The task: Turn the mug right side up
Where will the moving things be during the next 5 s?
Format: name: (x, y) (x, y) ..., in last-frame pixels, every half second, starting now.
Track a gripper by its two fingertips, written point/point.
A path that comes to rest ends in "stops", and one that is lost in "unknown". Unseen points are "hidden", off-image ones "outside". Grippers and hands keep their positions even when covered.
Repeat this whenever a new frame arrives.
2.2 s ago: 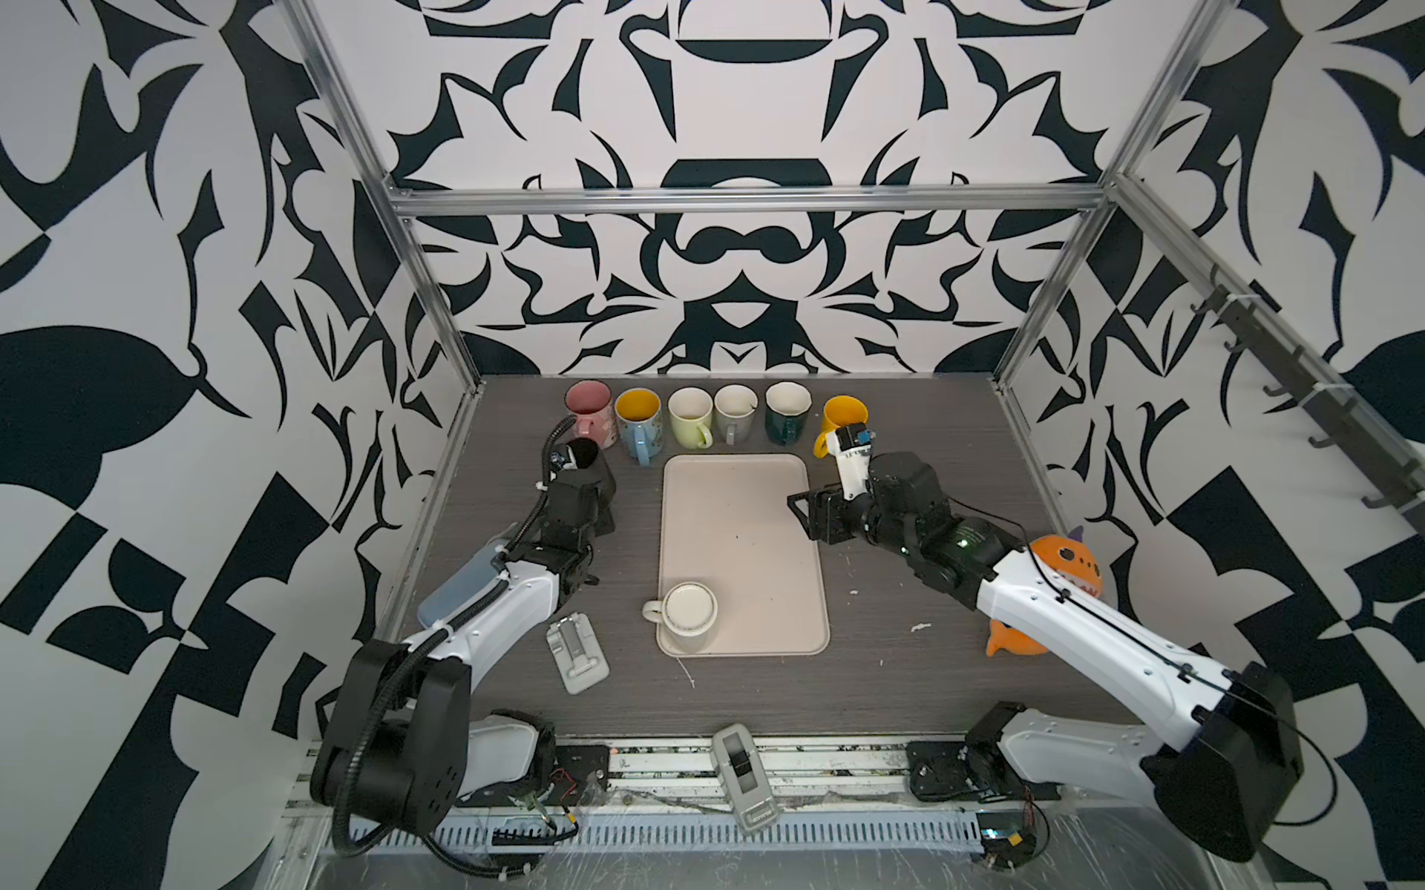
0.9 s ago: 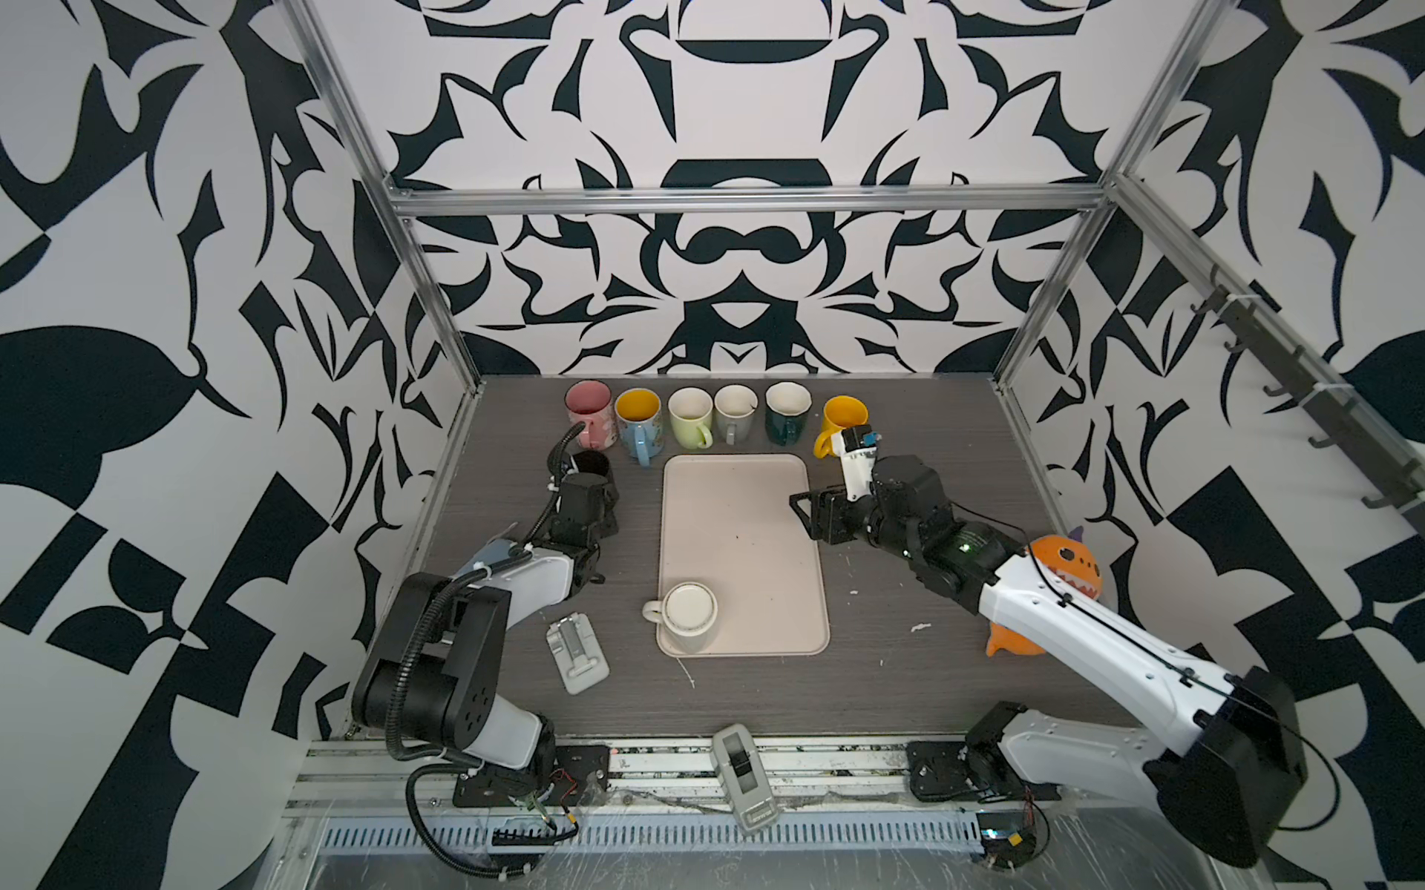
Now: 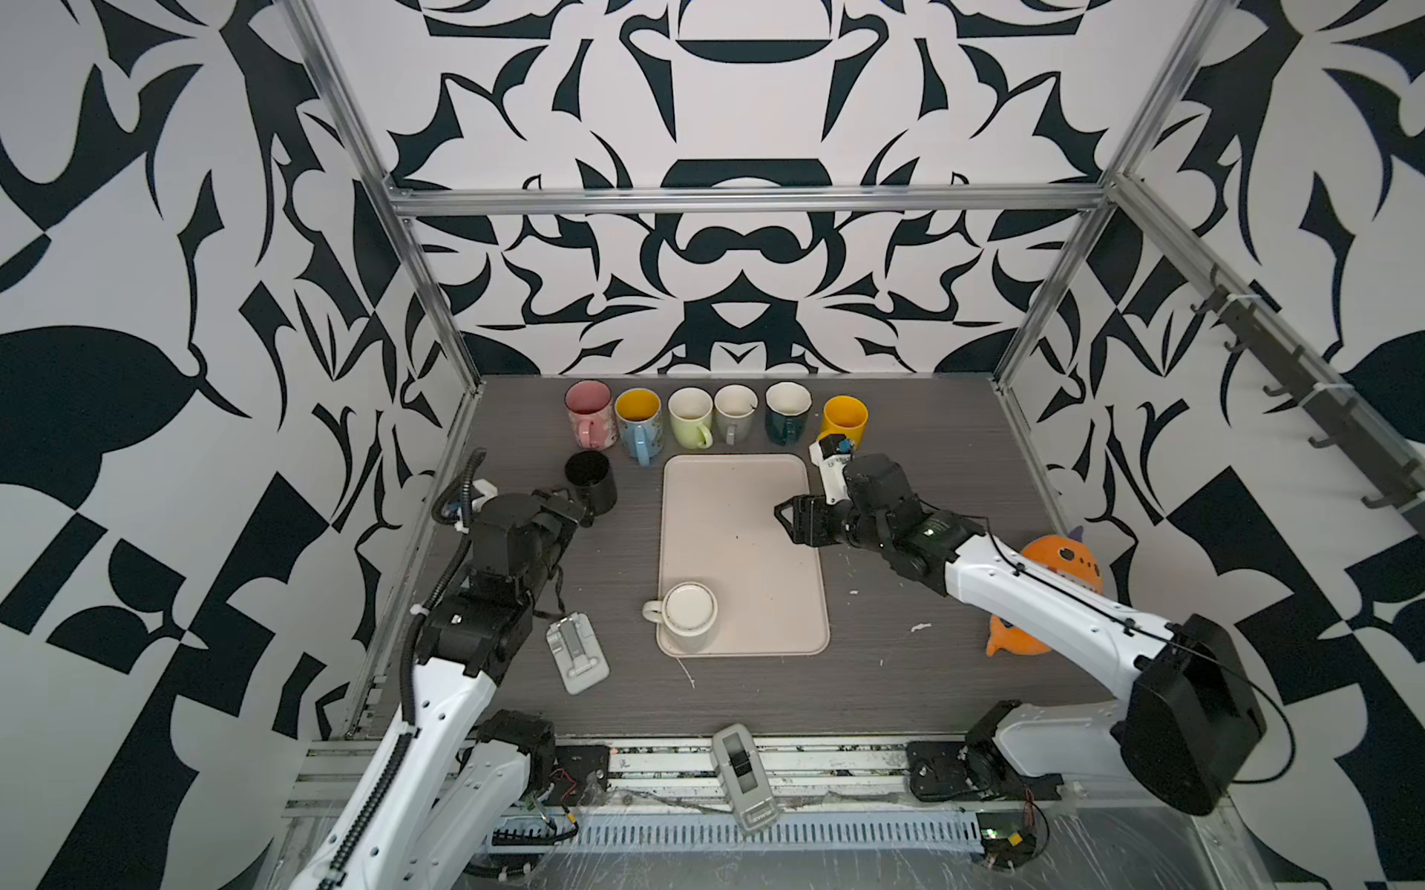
white mug with red interior: (688, 612) (688, 612) (688, 612) (688, 612) (688, 612) (695, 603) (688, 567) (706, 540) (724, 544) (726, 525) (719, 488)
robot's left gripper: (555, 515)/(570, 488) (608, 588)/(607, 557) (636, 617)/(636, 586) (647, 623)/(648, 592) (658, 616)/(660, 595) (663, 596)/(664, 586) (657, 549)/(658, 540) (685, 513)/(691, 508) (713, 522)/(720, 523) (735, 528)/(744, 533) (725, 486)/(735, 492)
robot's right gripper: (776, 511)/(809, 508) (784, 512)/(816, 512) (785, 518)/(817, 519) (784, 522)/(815, 524) (784, 524)/(815, 525) (783, 526)/(814, 527) (784, 526)/(813, 528) (806, 528)/(808, 528) (799, 517)/(800, 516) (794, 497)/(795, 497) (782, 483)/(792, 487)

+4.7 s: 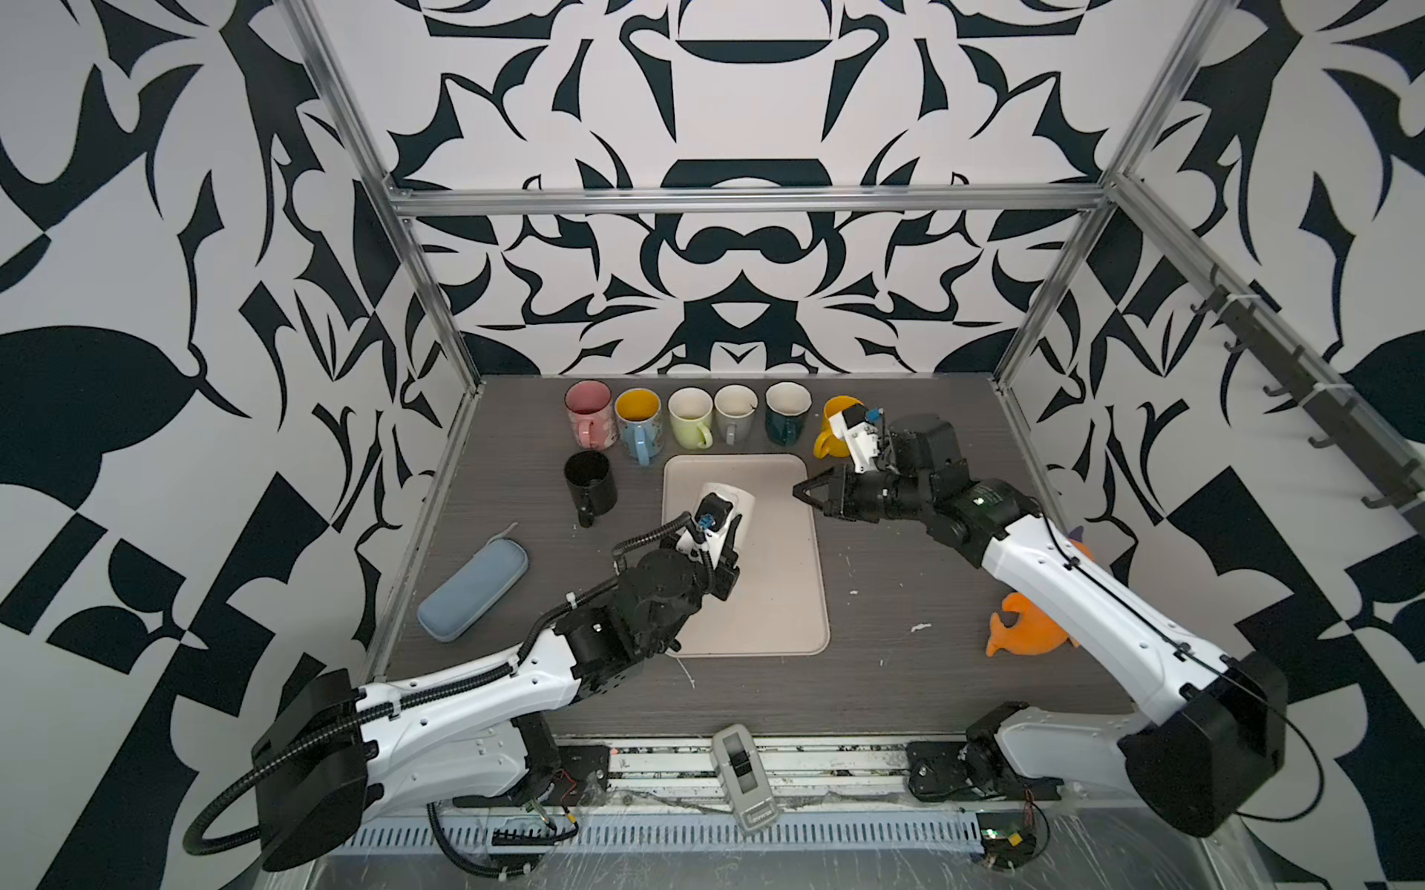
white mug with red interior: (726, 516) (715, 469) (750, 436) (766, 433) (766, 435) (762, 436) (770, 444) (774, 459) (769, 469) (768, 465) (791, 454)
robot's left gripper: (729, 510)/(739, 516) (742, 476)/(749, 482) (782, 444)/(788, 449) (803, 456)/(806, 462) (801, 454)/(804, 459) (798, 454)/(801, 459) (804, 464)/(807, 469) (805, 470)/(809, 480) (801, 467)/(808, 482) (800, 471)/(810, 489) (811, 490)/(823, 509)
robot's right gripper: (794, 493)/(795, 493) (784, 467)/(795, 471) (789, 449)/(804, 452) (796, 443)/(806, 447) (794, 448)/(799, 450) (796, 450)/(797, 451) (803, 462)/(804, 462) (807, 474)/(808, 476) (803, 485)/(804, 486) (798, 478)/(799, 479) (814, 458)/(815, 459)

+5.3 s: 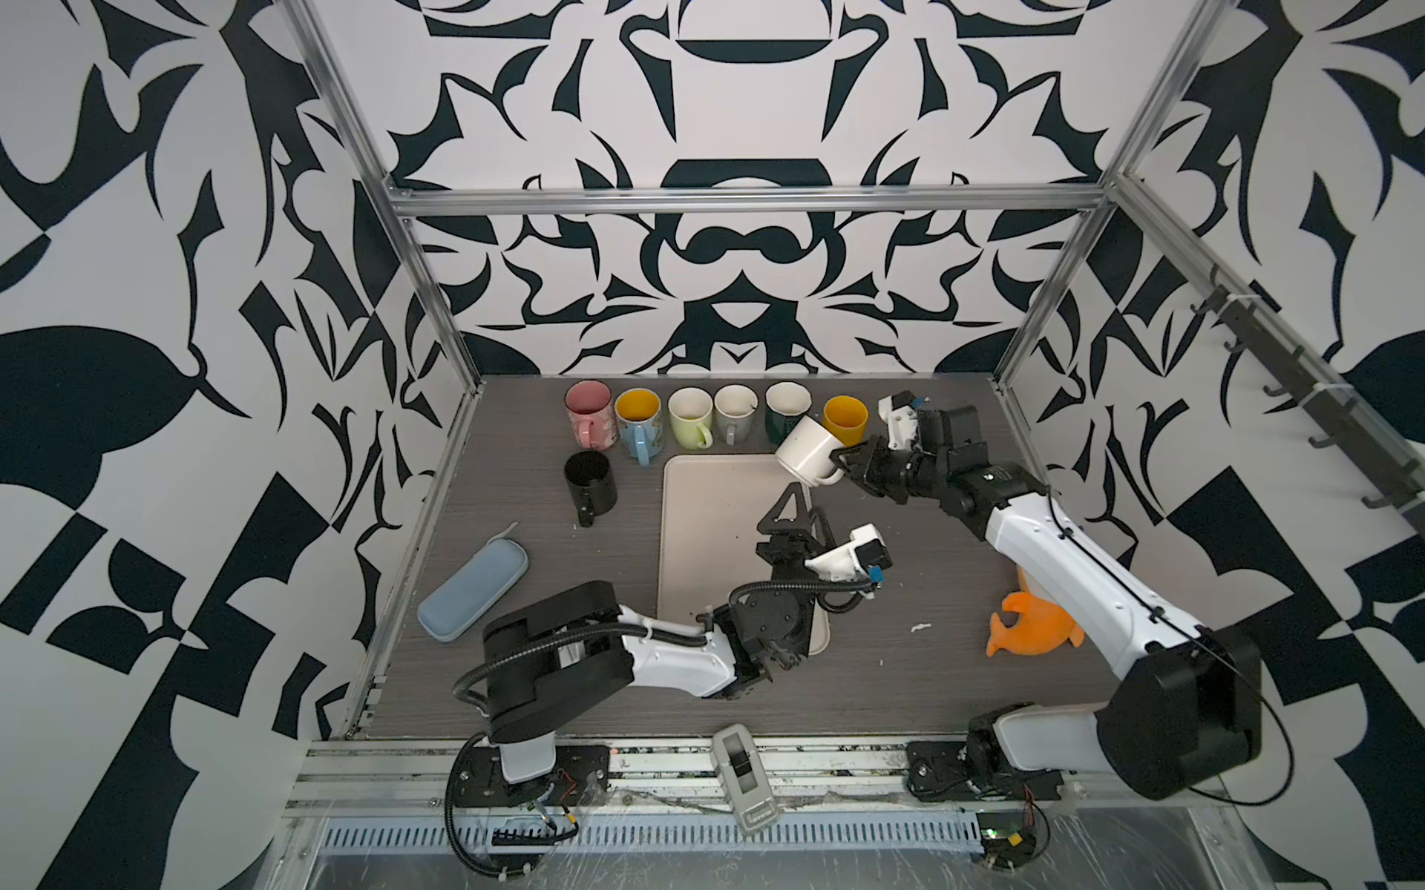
white mug with red interior: (810, 454) (857, 476) (861, 495) (854, 493) (848, 487) (846, 487) (847, 492) stops
robot's left gripper: (797, 485)/(817, 506) (702, 447)/(747, 465) (633, 456)/(680, 459) (620, 460)/(666, 458) (610, 468)/(656, 464) (605, 467)/(652, 463) (604, 469)/(651, 465) (575, 470)/(631, 463) (487, 512)/(549, 490) (475, 527)/(534, 503) (480, 532)/(539, 511)
robot's right gripper: (834, 463)/(836, 464) (878, 488)/(881, 489) (884, 511)/(887, 511) (872, 504)/(874, 503) (862, 498)/(865, 497) (861, 500)/(864, 500) (858, 513)/(869, 512) (845, 506)/(900, 502) (912, 484)/(972, 493) (927, 501)/(986, 512) (926, 505)/(984, 515)

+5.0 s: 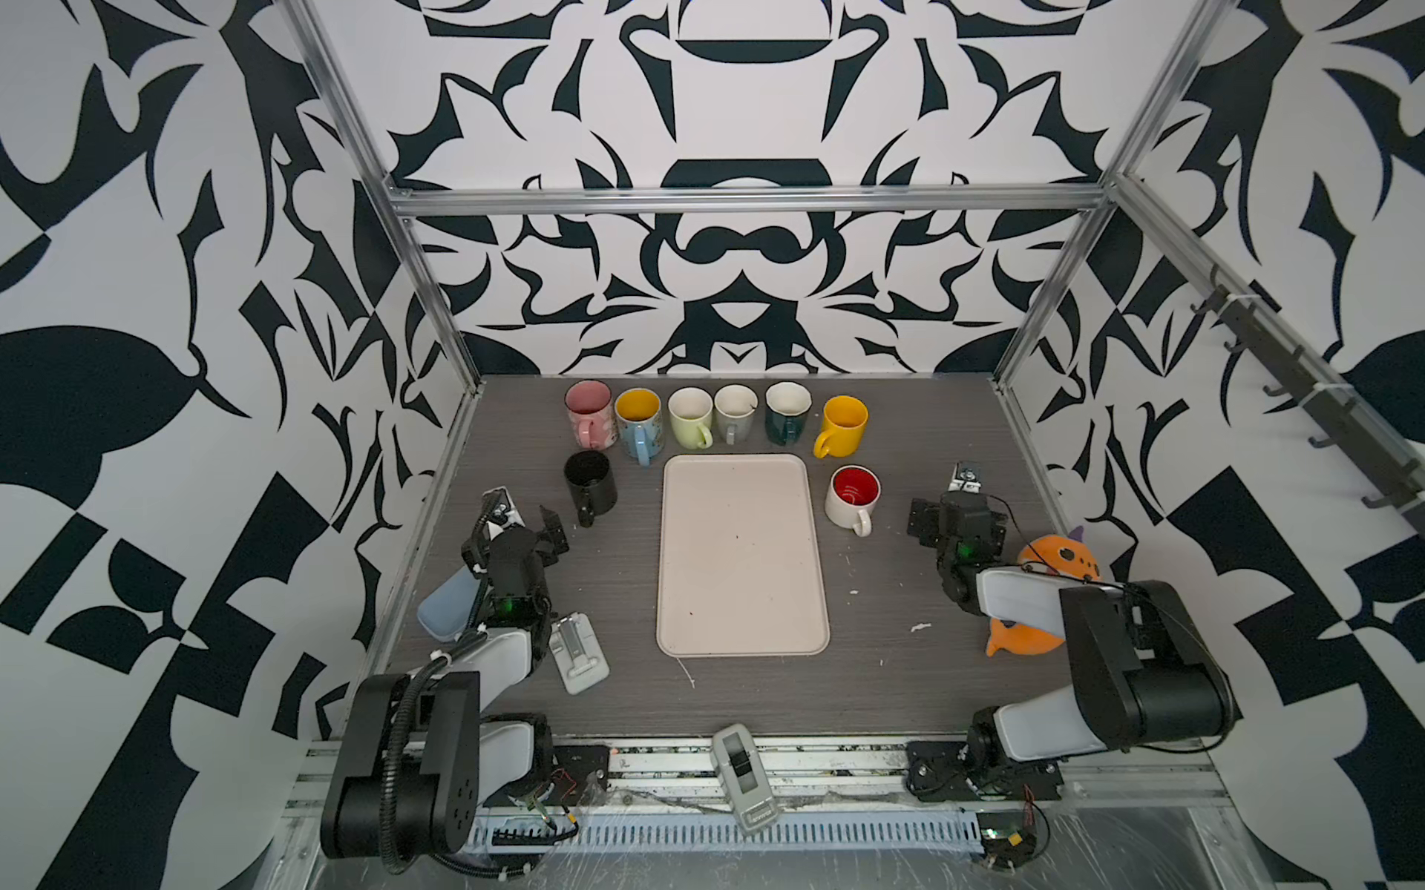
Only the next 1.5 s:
robot's left gripper: (480, 530)/(539, 509) (500, 516)/(559, 504) stops
robot's right gripper: (926, 504)/(984, 514) (910, 512)/(967, 518) (898, 511)/(955, 512) (895, 512)/(951, 511)

